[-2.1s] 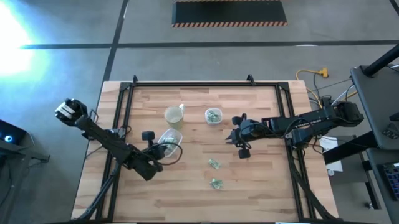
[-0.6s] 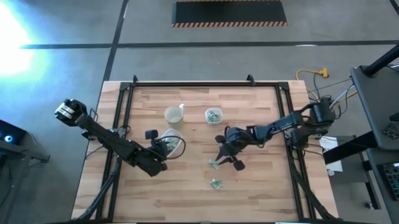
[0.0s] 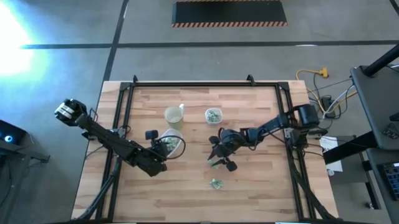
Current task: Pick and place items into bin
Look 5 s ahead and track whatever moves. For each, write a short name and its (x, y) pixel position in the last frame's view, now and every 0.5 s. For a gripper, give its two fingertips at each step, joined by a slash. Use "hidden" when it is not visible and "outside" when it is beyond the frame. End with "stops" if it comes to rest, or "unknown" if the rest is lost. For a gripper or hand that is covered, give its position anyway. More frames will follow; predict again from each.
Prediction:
green wrapped candy: (214, 164) (214, 164) (214, 164) (214, 162) (212, 153) (210, 125) (212, 116) stops
robot's right gripper: (211, 166)/(208, 161) (211, 166)/(208, 161) (209, 167)/(206, 162) (209, 164)/(209, 164) (207, 155)/(207, 155) (207, 120)/(207, 120) (208, 113)/(208, 113) (209, 113)/(209, 113) (209, 115)/(209, 115) (209, 115)/(209, 112) (214, 128)/(214, 122)

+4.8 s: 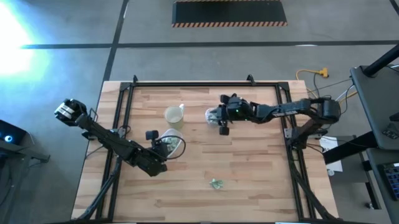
green wrapped candy: (216, 184) (216, 184) (216, 184) (216, 184) (216, 184) (217, 184) (217, 184) (217, 184) (212, 178) (206, 173) (204, 173)
robot's left gripper: (170, 144)/(172, 150) (186, 157)/(186, 163) (203, 181)/(200, 187) (214, 186)/(212, 191) (215, 183)/(213, 188) (213, 181)/(212, 187) (215, 182)/(213, 187) (214, 184)/(214, 184) (212, 184)/(212, 184) (204, 174)/(204, 174) (203, 171)/(202, 174)
robot's right gripper: (209, 119)/(210, 113) (225, 146)/(223, 141) (231, 154)/(230, 150) (232, 154)/(231, 151) (232, 154)/(231, 151) (232, 154)/(231, 151) (231, 154)/(231, 151) (231, 153)/(231, 151) (231, 153)/(231, 151) (231, 153)/(230, 151) (228, 154)/(227, 150)

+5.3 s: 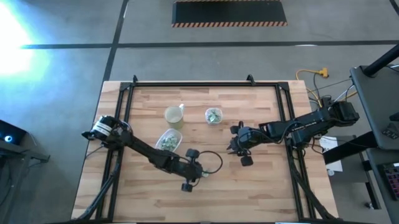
robot's left gripper: (203, 171)/(202, 175) (201, 173)/(200, 178) (201, 174)/(201, 175) (202, 174)/(202, 174) (202, 168)/(202, 168) (181, 149)/(181, 149) (171, 144)/(171, 144) (171, 143)/(172, 145) (174, 143)/(176, 149) (175, 151)/(177, 157) (175, 152)/(177, 158)
robot's right gripper: (228, 153)/(227, 150) (229, 154)/(227, 150) (228, 153)/(228, 150) (228, 153)/(228, 150) (228, 153)/(228, 151) (228, 153)/(228, 151) (228, 153)/(227, 150) (228, 153)/(227, 150) (222, 157)/(221, 154) (213, 166)/(211, 164) (211, 170)/(207, 163)

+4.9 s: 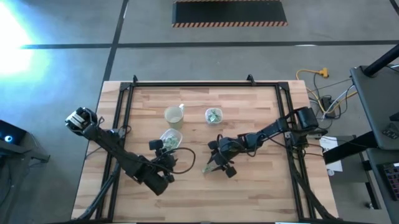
green wrapped candy: (207, 169) (207, 169) (207, 168) (207, 168) (207, 163) (212, 131) (212, 118) stops
robot's right gripper: (211, 171)/(208, 165) (211, 170)/(208, 163) (210, 169)/(207, 164) (209, 167)/(208, 166) (210, 165)/(210, 165) (215, 130)/(215, 130) (219, 114)/(219, 114) (216, 115)/(216, 115) (216, 116)/(216, 116) (214, 119)/(215, 117) (216, 115)/(217, 110)

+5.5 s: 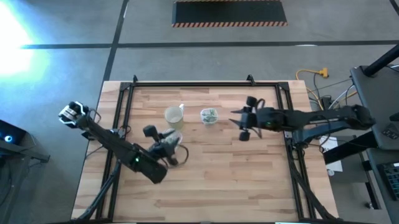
robot's left gripper: (176, 133)/(179, 138) (185, 139)/(186, 146) (161, 124)/(162, 131) (155, 124)/(156, 131) (155, 124)/(156, 131) (153, 124)/(153, 131) (153, 122)/(154, 128) (155, 124)/(156, 131) stops
robot's right gripper: (229, 118)/(230, 112) (243, 127)/(243, 121) (255, 130)/(254, 124) (255, 131)/(254, 125) (254, 131)/(253, 126) (253, 127)/(253, 122) (256, 126)/(255, 123) (253, 128)/(253, 125) (253, 137)/(252, 134) (249, 134)/(249, 131) (250, 135)/(250, 132)

